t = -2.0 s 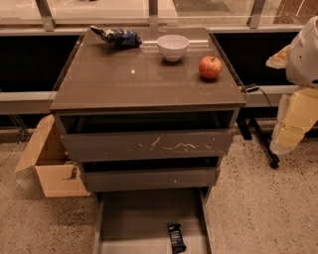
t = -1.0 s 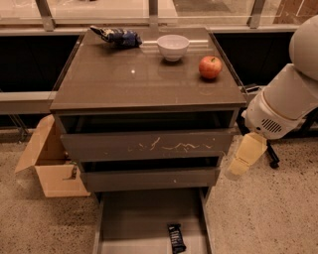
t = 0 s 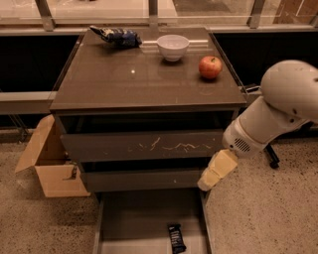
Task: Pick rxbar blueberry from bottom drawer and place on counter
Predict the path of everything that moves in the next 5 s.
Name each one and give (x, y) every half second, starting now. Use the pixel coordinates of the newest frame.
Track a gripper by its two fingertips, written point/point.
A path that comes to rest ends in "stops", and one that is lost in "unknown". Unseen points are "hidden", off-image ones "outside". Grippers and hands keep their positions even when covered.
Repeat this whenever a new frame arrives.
robot gripper: (202, 187)/(226, 139) (182, 198)/(210, 159) (170, 211)/(199, 180) (169, 212)/(199, 186) (164, 213)/(198, 196) (158, 216)/(196, 209) (155, 223)/(192, 220) (156, 225)/(192, 223) stops

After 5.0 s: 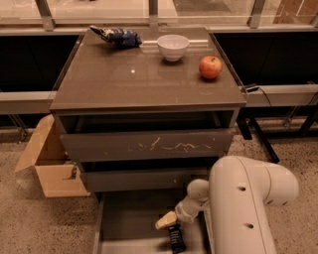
dark blue rxbar blueberry bar: (177, 239) (177, 239) (177, 239) (175, 240) (171, 245) (168, 248) stops
robot gripper: (158, 227)/(191, 223) (155, 229)/(188, 226) (153, 230)/(186, 229) (154, 233)/(182, 232) (161, 235)/(174, 234) (166, 237)/(169, 236) (167, 236)/(170, 235) (170, 237)/(173, 234) (167, 240)/(176, 231) (164, 247)/(177, 230) (166, 252)/(176, 233)

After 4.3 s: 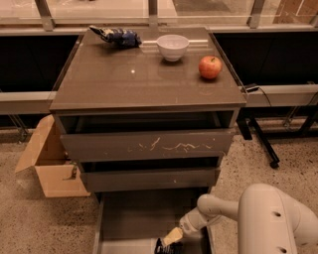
dark blue rxbar blueberry bar: (168, 248) (168, 248) (168, 248) (168, 248) (168, 248) (169, 246) (170, 245) (169, 243) (167, 242) (164, 240) (162, 238)
robot gripper: (163, 244)/(178, 229) (165, 252)/(176, 232) (165, 252)/(175, 234) (164, 252)/(173, 235) (163, 252)/(171, 237) (164, 252)/(171, 237) (165, 249)/(170, 237) (164, 247)/(168, 236) (160, 245)/(165, 232) (157, 242)/(161, 229) (155, 241)/(159, 227)

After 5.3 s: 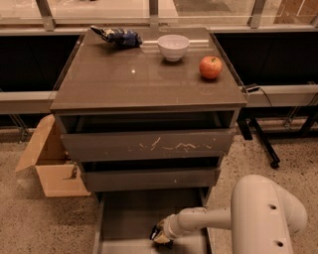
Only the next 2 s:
dark blue rxbar blueberry bar: (161, 237) (159, 234) (155, 230) stops
robot gripper: (155, 240)/(159, 226) (152, 238)/(155, 223) (149, 236)/(151, 219) stops

